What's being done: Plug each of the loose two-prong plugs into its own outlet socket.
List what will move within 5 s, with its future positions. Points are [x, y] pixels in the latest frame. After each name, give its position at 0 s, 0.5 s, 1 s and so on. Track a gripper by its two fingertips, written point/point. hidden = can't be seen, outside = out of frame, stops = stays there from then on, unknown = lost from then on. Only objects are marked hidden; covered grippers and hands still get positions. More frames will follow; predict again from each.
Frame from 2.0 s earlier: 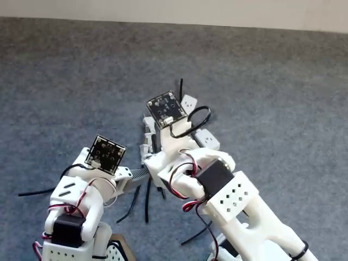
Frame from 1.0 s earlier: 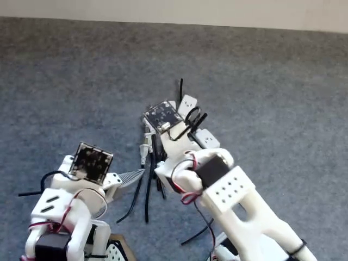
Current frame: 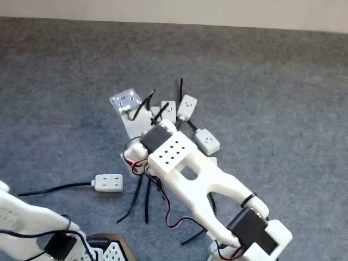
white outlet socket with black cord: [108, 183] [108, 183] [108, 183] [108, 183] [107, 182] [107, 182] [104, 175] [102, 171] stops
white two-prong plug with black cord: hidden hidden hidden [133, 180] [131, 183] [130, 186] hidden hidden [143, 149] [133, 166] [126, 172]
left gripper: outside outside outside outside outside outside outside outside [43, 133]/[0, 150] [95, 145]/[39, 148] [119, 161]/[66, 158]
right gripper: [144, 170]/[151, 165] [131, 175]/[139, 171] [130, 176]/[138, 175] [133, 172]/[140, 176] [132, 176]/[139, 180] [131, 180]/[137, 185] [135, 176]/[140, 179] [149, 162]/[153, 160] [147, 157]/[152, 151] [136, 172]/[140, 165] [128, 178]/[133, 171]

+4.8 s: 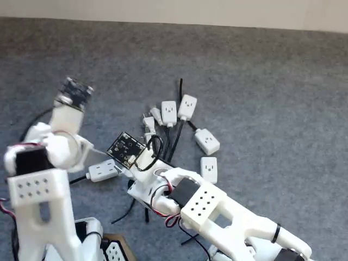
white two-prong plug with black cord: [126, 172] [126, 172] [134, 174] [140, 171] [141, 165] [140, 161] hidden hidden hidden [99, 165] [95, 167]
left gripper: [113, 156]/[60, 155] [127, 167]/[76, 163] [135, 169]/[83, 166] [131, 169]/[84, 166] [97, 148]/[45, 149] [65, 125]/[5, 130] outside outside outside outside outside
right gripper: [128, 178]/[133, 171] [129, 178]/[134, 171] [136, 180]/[141, 173] [143, 177]/[148, 170] [144, 170]/[149, 163] [131, 164]/[137, 158] [112, 160]/[119, 154] [107, 157]/[113, 152] [101, 155]/[108, 150] [98, 161]/[107, 159] [92, 167]/[101, 166]

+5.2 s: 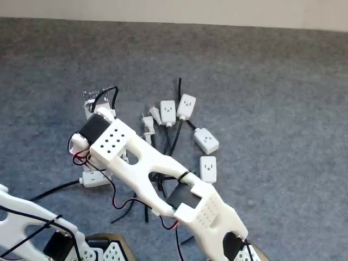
white two-prong plug with black cord: [92, 168] [89, 174] [88, 174] [87, 172] [88, 170] [91, 175] [109, 171] stops
left gripper: outside outside outside outside outside outside [54, 123]/[3, 122] [100, 200]/[73, 169] [98, 206]/[84, 169] [102, 196]/[91, 166] [101, 187]/[95, 165]
right gripper: [89, 168]/[98, 167] [86, 174]/[95, 172] [84, 174]/[94, 172] [84, 172]/[93, 171] [84, 171]/[94, 169] [86, 176]/[99, 170] [106, 130]/[125, 119] [217, 147]/[237, 137] [219, 182]/[235, 175] [217, 183]/[233, 176] [216, 184]/[232, 177]

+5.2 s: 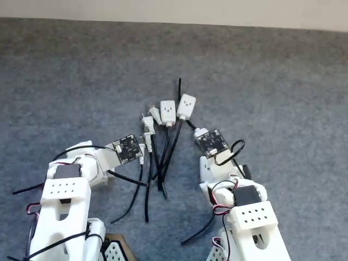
white outlet socket with black cord: [99, 174] [98, 157] [98, 153] [98, 153] [99, 156] [101, 158] hidden hidden [47, 116] stops
white two-prong plug with black cord: [106, 174] [105, 153] [105, 148] [105, 148] [106, 148] [108, 148] hidden hidden [47, 103] hidden [47, 103]
left gripper: [100, 185]/[96, 165] [85, 163]/[79, 147] [79, 154]/[67, 135] [92, 164]/[86, 141] [99, 167]/[94, 146] [102, 169]/[96, 150] [66, 132]/[50, 120] [56, 122]/[37, 110] [33, 109]/[14, 101] [73, 101]/[52, 92] [138, 139]/[123, 125]
right gripper: [216, 184]/[232, 177] [216, 184]/[232, 177] [214, 185]/[230, 178] [214, 186]/[229, 178] [214, 186]/[229, 178] [214, 186]/[229, 178] [214, 186]/[229, 178] [214, 186]/[229, 178] [214, 186]/[229, 178] [234, 177]/[250, 173] [246, 166]/[262, 164]

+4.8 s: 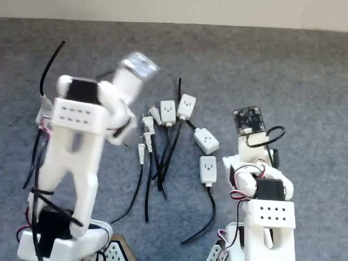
white outlet socket with black cord: [169, 113] [169, 113] [169, 113] [168, 115] hidden hidden hidden [107, 186] [107, 186] [102, 181] [108, 188]
white two-prong plug with black cord: [156, 114] [156, 114] [156, 114] [156, 114] [150, 114] [143, 114] [136, 114] stops
left gripper: [129, 147]/[115, 129] [151, 128]/[135, 119] [173, 113]/[155, 108] [177, 114]/[159, 111] [158, 137]/[143, 131] [133, 166]/[121, 155] [109, 195]/[99, 179] [98, 174]/[89, 156] [97, 192]/[89, 174] [87, 181]/[77, 163] [82, 176]/[73, 158]
right gripper: [246, 165]/[263, 162] [246, 169]/[262, 166] [230, 177]/[246, 172] [230, 177]/[246, 172] [229, 177]/[245, 173] [228, 178]/[244, 173] [227, 178]/[243, 173] [227, 178]/[243, 173] [223, 179]/[239, 174] stops

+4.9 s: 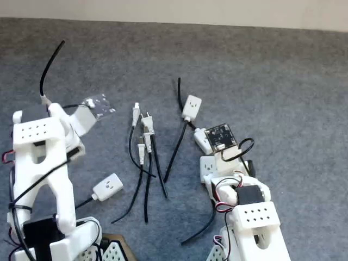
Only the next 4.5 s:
white outlet socket with black cord: [108, 188] [108, 188] [105, 181] [103, 178] [103, 178] [103, 178] [103, 178] [104, 179] [97, 172] [91, 165]
left gripper: [78, 171]/[69, 153] [99, 196]/[90, 178] [98, 195]/[89, 177] [83, 174]/[74, 157] [90, 181]/[81, 163] [97, 187]/[88, 170] [100, 190]/[90, 172] [102, 192]/[93, 175] [96, 184]/[87, 167] [86, 168]/[77, 151]

